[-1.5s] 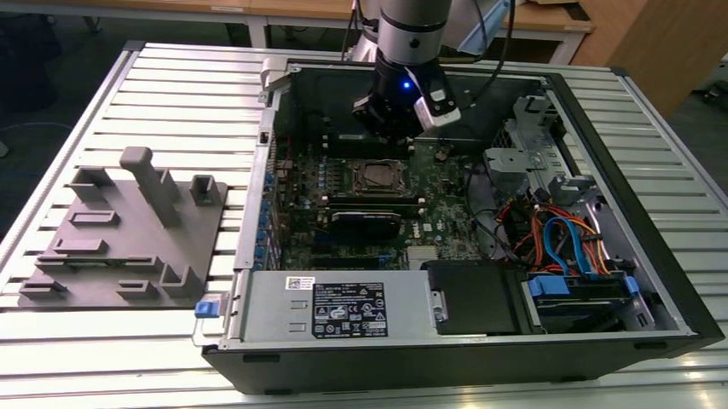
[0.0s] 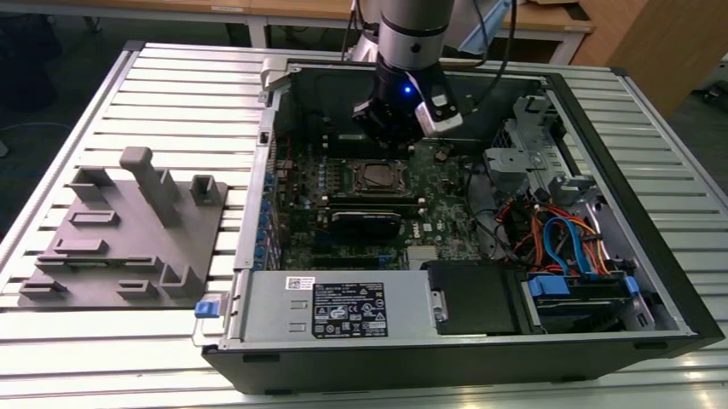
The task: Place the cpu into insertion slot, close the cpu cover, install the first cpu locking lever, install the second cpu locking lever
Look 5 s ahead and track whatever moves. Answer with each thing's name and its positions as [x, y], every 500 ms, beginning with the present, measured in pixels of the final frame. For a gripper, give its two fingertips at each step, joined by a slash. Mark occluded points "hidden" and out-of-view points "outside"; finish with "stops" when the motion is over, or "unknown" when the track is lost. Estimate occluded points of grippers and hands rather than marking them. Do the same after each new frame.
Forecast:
gripper: [389, 163]/[389, 163] [389, 163]/[389, 163] [390, 159]/[390, 159] [389, 159]/[389, 159] [389, 164]/[389, 164] [389, 172]/[389, 172] [390, 177]/[390, 177] stops

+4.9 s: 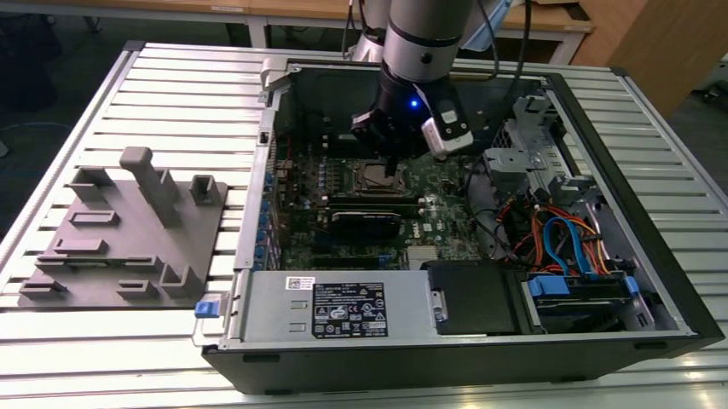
metal cpu locking lever: [397, 181] [396, 181] [394, 182] [392, 183] [390, 184] [388, 185] [385, 187] stops
gripper: [388, 178]/[388, 178] [387, 181]/[387, 181] [385, 183]/[385, 183] [384, 182]/[384, 182] [380, 185]/[380, 185] [376, 188]/[375, 188] [373, 190]/[372, 190] [369, 192]/[368, 192] stops

